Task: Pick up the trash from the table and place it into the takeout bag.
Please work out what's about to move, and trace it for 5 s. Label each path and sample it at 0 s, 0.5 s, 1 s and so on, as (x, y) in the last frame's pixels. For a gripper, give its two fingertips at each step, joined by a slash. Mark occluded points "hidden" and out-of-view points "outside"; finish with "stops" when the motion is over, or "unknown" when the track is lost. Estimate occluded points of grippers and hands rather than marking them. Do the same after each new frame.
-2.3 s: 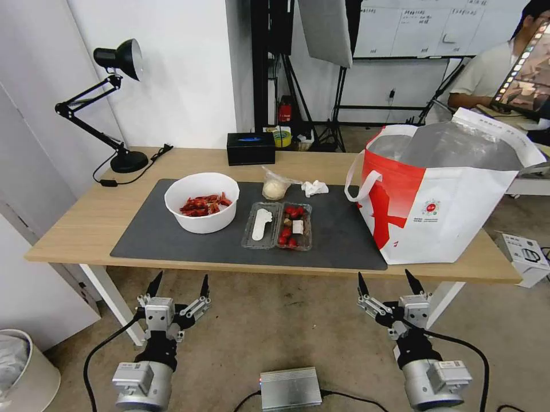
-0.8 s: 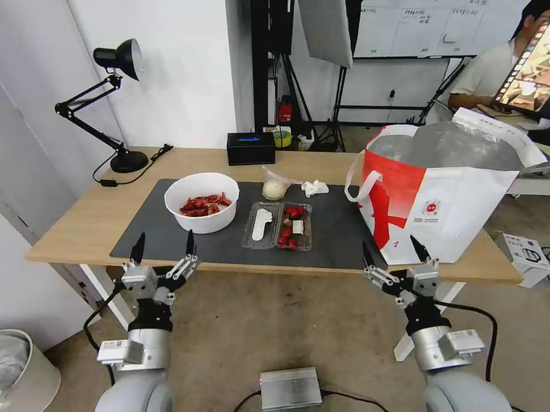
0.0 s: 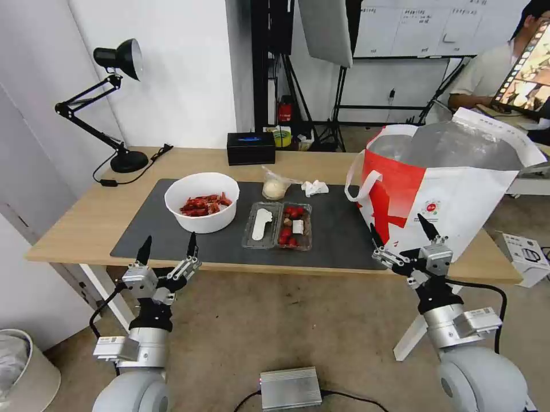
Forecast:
robot's left gripper: (150, 239)/(194, 234) (165, 248)/(203, 237) (198, 258)/(225, 240) (234, 269)/(250, 243) (248, 266)/(262, 239) (258, 260)/(273, 234) (266, 255)/(282, 230) (265, 253)/(281, 227) (270, 253)/(286, 227) stops
robot's right gripper: (419, 218)/(372, 226) (419, 220)/(371, 228) (414, 221)/(368, 231) (413, 222)/(367, 233) (414, 227)/(367, 238) (417, 230)/(370, 241) (419, 234)/(372, 243) (421, 235)/(373, 244) (423, 235)/(375, 244) (421, 236)/(373, 245) (419, 238)/(372, 247)

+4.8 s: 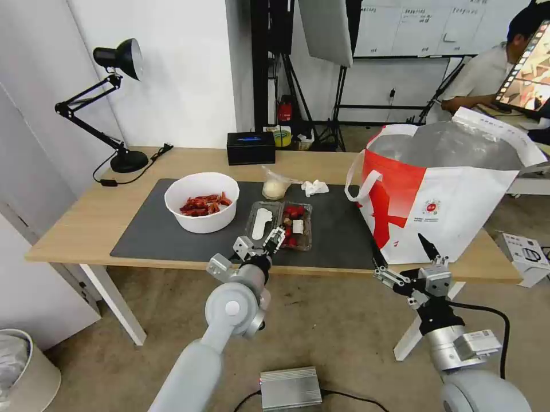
clear plastic clamshell box of red fruit: (278, 226) (278, 226) (278, 224) (281, 221) (284, 220) (286, 220) (288, 220) (291, 221) stops
robot's left gripper: (269, 250)/(285, 224) (265, 250)/(280, 223) (265, 247)/(279, 220) (265, 243)/(279, 216) (268, 239)/(283, 213) (266, 234)/(281, 208) (265, 227)/(279, 200) (270, 224)/(284, 196) (286, 226)/(303, 199) (292, 225)/(311, 201) (297, 224)/(310, 218)

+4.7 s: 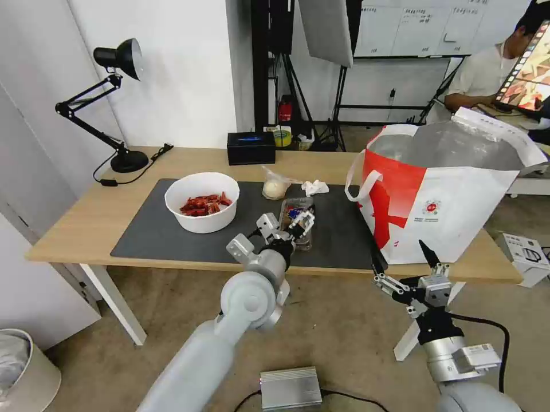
robot's left gripper: (295, 223)/(314, 206) (296, 223)/(304, 220) (299, 228)/(299, 228) (299, 232)/(300, 232) (306, 231)/(306, 231) (304, 231)/(304, 231) (299, 231)/(299, 231) (295, 232)/(296, 232) (295, 230)/(295, 230) stops
robot's right gripper: (421, 244)/(373, 252) (423, 244)/(375, 252) (416, 242)/(373, 242) (395, 243)/(365, 232) (388, 240)/(365, 223) (376, 236)/(356, 218) (357, 231)/(340, 212) (342, 222)/(326, 201) (330, 222)/(313, 201) (322, 223)/(305, 202) (313, 224)/(295, 203)

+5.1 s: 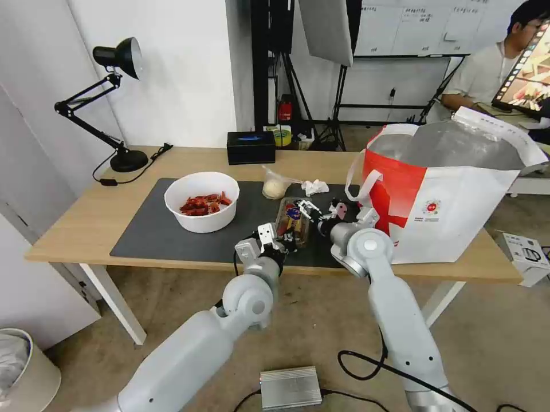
clear plastic clamshell box of red fruit: (292, 223) (291, 223) (291, 223) (290, 223) (290, 223) (288, 222) (288, 223) (290, 223) (285, 221) (281, 214) (295, 210)
robot's left gripper: (292, 228)/(292, 228) (291, 229)/(291, 229) (290, 229)/(290, 229) (286, 229)/(286, 229) (287, 228)/(287, 228) (287, 228)/(287, 228) (286, 227)/(286, 227) (282, 224)/(282, 224) (256, 221)/(256, 221) (208, 231)/(219, 228) (188, 237)/(217, 229)
robot's right gripper: (313, 224)/(295, 203) (309, 221)/(291, 200) (307, 222)/(289, 201) (304, 219)/(286, 198) (302, 220)/(283, 201) (299, 219)/(290, 211) (297, 218)/(297, 217) (298, 219)/(298, 219) (298, 218)/(298, 218) (288, 202)/(288, 202) (302, 197)/(302, 197)

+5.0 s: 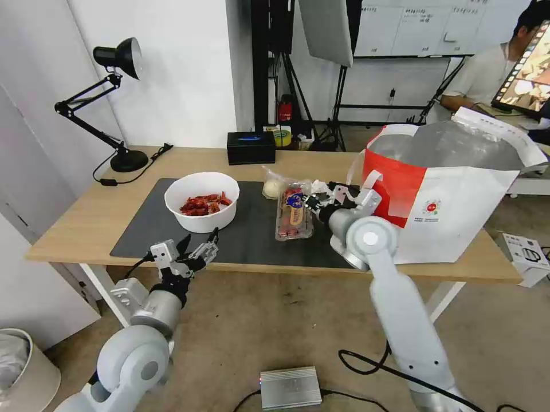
clear plastic clamshell box of red fruit: (295, 210) (315, 191) (354, 163) (393, 137) (421, 122) (434, 121) (433, 128) hidden hidden hidden hidden
robot's left gripper: (188, 237)/(217, 229) (176, 240)/(211, 233) (175, 242)/(210, 235) (176, 245)/(211, 237) (181, 248)/(216, 240) (185, 249)/(219, 241) (188, 249)/(222, 241) (189, 251)/(222, 243) (184, 251)/(218, 242) stops
robot's right gripper: (302, 197)/(302, 197) (322, 176)/(321, 176) (360, 147)/(359, 147) (414, 116)/(414, 116) (450, 100)/(450, 100) (457, 106)/(457, 106) (453, 116)/(453, 115) (453, 125)/(447, 117) (457, 133)/(440, 109) (457, 127)/(434, 99) (399, 131)/(369, 122)

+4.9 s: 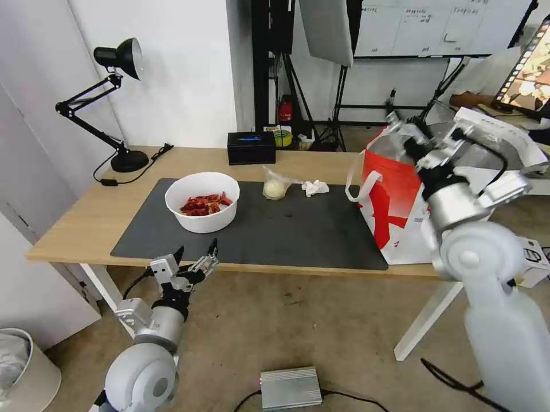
robot's left gripper: (182, 249)/(216, 240) (189, 245)/(224, 238) (162, 240)/(202, 240) (145, 247)/(187, 248) (147, 258)/(188, 260) (145, 265)/(187, 266) (147, 269)/(188, 270) (148, 271)/(189, 272) (149, 269)/(190, 271) stops
robot's right gripper: (413, 121)/(384, 107) (372, 190)/(335, 198) (383, 216)/(342, 226) (400, 243)/(356, 249) (401, 268)/(358, 269) (400, 272)/(357, 272) (398, 276)/(356, 276) (398, 277)/(356, 276) (393, 273)/(351, 274) (391, 271)/(349, 272) (391, 268)/(349, 269)

